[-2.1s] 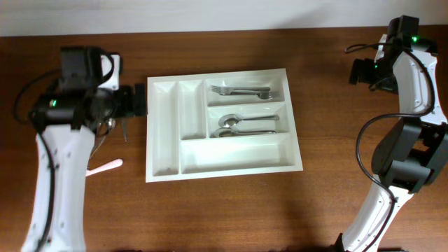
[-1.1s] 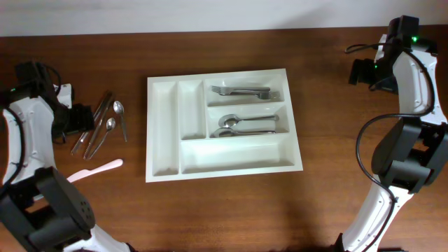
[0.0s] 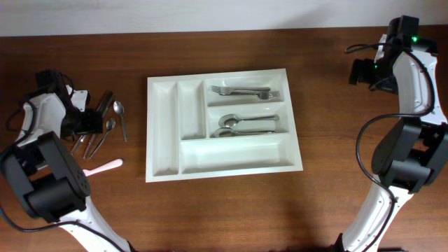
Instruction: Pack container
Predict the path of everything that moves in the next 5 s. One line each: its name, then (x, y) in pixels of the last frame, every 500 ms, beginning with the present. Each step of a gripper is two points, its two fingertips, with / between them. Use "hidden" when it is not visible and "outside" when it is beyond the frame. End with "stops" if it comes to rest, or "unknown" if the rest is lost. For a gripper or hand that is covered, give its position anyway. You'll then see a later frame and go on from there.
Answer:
metal tongs: (93, 125) (93, 125) (93, 125) (89, 124) (92, 118) (124, 87) (192, 91) (225, 132) (228, 149) (226, 160) (225, 162)
robot's left gripper: (73, 133)/(100, 130) (71, 127)/(98, 125) (79, 129)/(101, 127) (89, 128)/(92, 127) (86, 123)/(87, 123) (95, 79)/(97, 80) (201, 92)/(202, 93) (226, 136)/(227, 137) (224, 150)/(224, 152) (223, 148)/(225, 165) (233, 117)/(235, 136)

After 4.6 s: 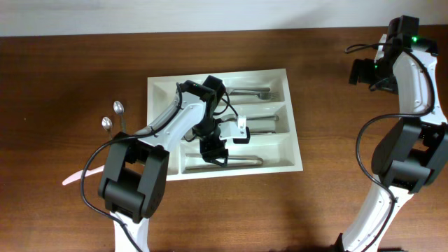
small metal spoon: (122, 119) (122, 119) (122, 119) (122, 119) (122, 119) (122, 119) (122, 119) (122, 119) (122, 121) (124, 122) (130, 124)
robot's left gripper: (224, 147)/(225, 164) (233, 101)/(237, 121) (130, 74)/(159, 78) (103, 85)/(129, 78) (102, 107)/(126, 96) (104, 108)/(124, 98) (107, 105)/(126, 96) (115, 106)/(129, 98) (117, 109)/(129, 102) (118, 109)/(124, 105) (117, 109)/(121, 107)

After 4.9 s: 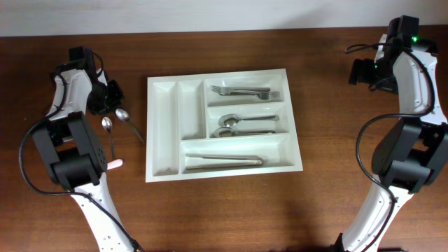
small metal spoon: (130, 124) (132, 124) (132, 124) (132, 124) (132, 124) (132, 125) (132, 125) (132, 125) (130, 119) (127, 112) (135, 109)
robot's left gripper: (118, 109)/(121, 107) (113, 110)/(121, 106) (105, 112)/(117, 107) (119, 110)/(130, 106) (121, 114)/(132, 109) (122, 117)/(133, 113) (123, 121)/(135, 117) (124, 119)/(131, 117) (124, 119)/(131, 117) (121, 109)/(128, 107) (114, 92)/(122, 90)

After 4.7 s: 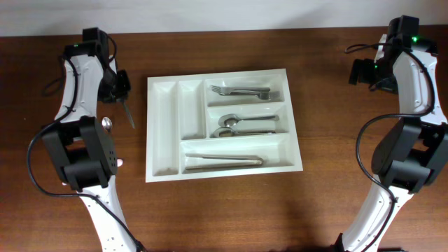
small metal spoon: (126, 109) (141, 108) (155, 109) (167, 118) (172, 122) stops
robot's left gripper: (117, 100)/(125, 97) (121, 93)/(129, 92) (154, 94)/(162, 95) (151, 106)/(172, 107) (144, 100)/(167, 100) (96, 114)/(118, 107) (104, 127)/(125, 120) (99, 127)/(119, 122) (102, 127)/(117, 122) (100, 128)/(115, 123) (105, 126)/(114, 123)

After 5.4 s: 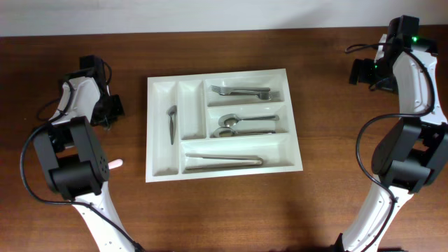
small metal spoon: (102, 133) (102, 133) (102, 129) (102, 111) (123, 94) (151, 102) (158, 112) (164, 119) stops
robot's left gripper: (108, 123)/(110, 122) (109, 123)/(109, 123) (108, 127)/(108, 127) (101, 109)/(101, 109) (125, 91)/(125, 91) (155, 90)/(155, 90) (151, 93)/(168, 86) (126, 105)/(146, 98) (96, 115)/(110, 101) (111, 151)/(120, 134) (117, 181)/(120, 158)

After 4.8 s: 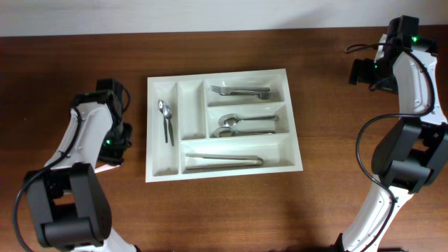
robot's left gripper: (113, 168)/(120, 147) (111, 185)/(108, 162) (109, 182)/(105, 161) (112, 184)/(108, 165) (110, 189)/(109, 174) (100, 189)/(103, 173) (100, 179)/(104, 166) (102, 177)/(105, 166) (109, 178)/(112, 167) (113, 176)/(114, 171) (111, 172)/(113, 168)

